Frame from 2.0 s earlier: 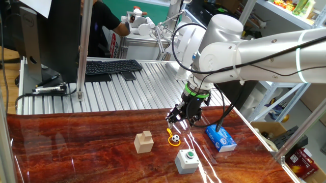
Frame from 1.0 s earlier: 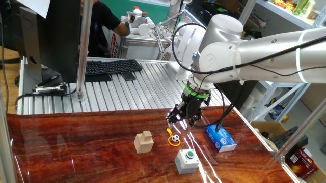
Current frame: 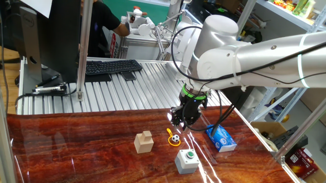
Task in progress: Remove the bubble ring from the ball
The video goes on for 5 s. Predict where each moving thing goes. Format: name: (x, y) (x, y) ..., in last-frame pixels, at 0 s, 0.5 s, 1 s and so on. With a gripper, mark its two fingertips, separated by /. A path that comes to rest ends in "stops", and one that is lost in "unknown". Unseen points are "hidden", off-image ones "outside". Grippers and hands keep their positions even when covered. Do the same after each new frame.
black robot gripper: (175, 129)/(178, 130) (178, 131)/(182, 132) (179, 132)/(182, 132) (179, 132)/(183, 132) (182, 134)/(185, 134) (182, 135)/(185, 135) (181, 134)/(185, 134) (180, 134)/(184, 134) (179, 133)/(182, 133) stops

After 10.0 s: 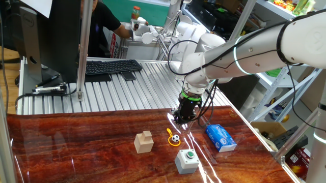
black robot gripper: (176, 129)/(180, 129) (176, 129)/(179, 129) (175, 129)/(179, 129) (173, 127)/(176, 127) (170, 127)/(174, 127) (168, 128)/(172, 128) (168, 129)/(172, 129) stops

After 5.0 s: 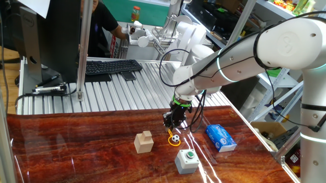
yellow bubble ring: (174, 138) (174, 138) (174, 138) (174, 138) (174, 138) (174, 138) (174, 138) (175, 137) (176, 136) (176, 134) (177, 130)
black robot gripper: (167, 132)/(171, 131) (167, 132)/(171, 131) (167, 132)/(171, 131) (168, 132)/(171, 131) (168, 132)/(170, 131) (168, 131)/(170, 131) (169, 131)/(171, 130) (169, 130)/(171, 129) (170, 129)/(172, 128) (171, 127)/(173, 127) (172, 124)/(174, 124)

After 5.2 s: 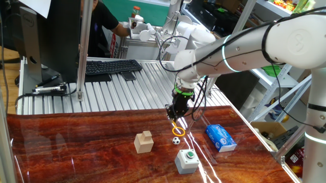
yellow bubble ring: (178, 129) (181, 127) (185, 126) (187, 128) (188, 130) (188, 132) (188, 133) stops
black robot gripper: (172, 123)/(174, 123) (176, 120)/(178, 120) (179, 120)/(181, 119) (181, 122)/(183, 121) (181, 124)/(183, 123) (181, 126)/(183, 125) (181, 128)/(183, 127) (180, 129)/(182, 128) (180, 127)/(182, 127) (179, 125)/(182, 124) (179, 122)/(182, 121)

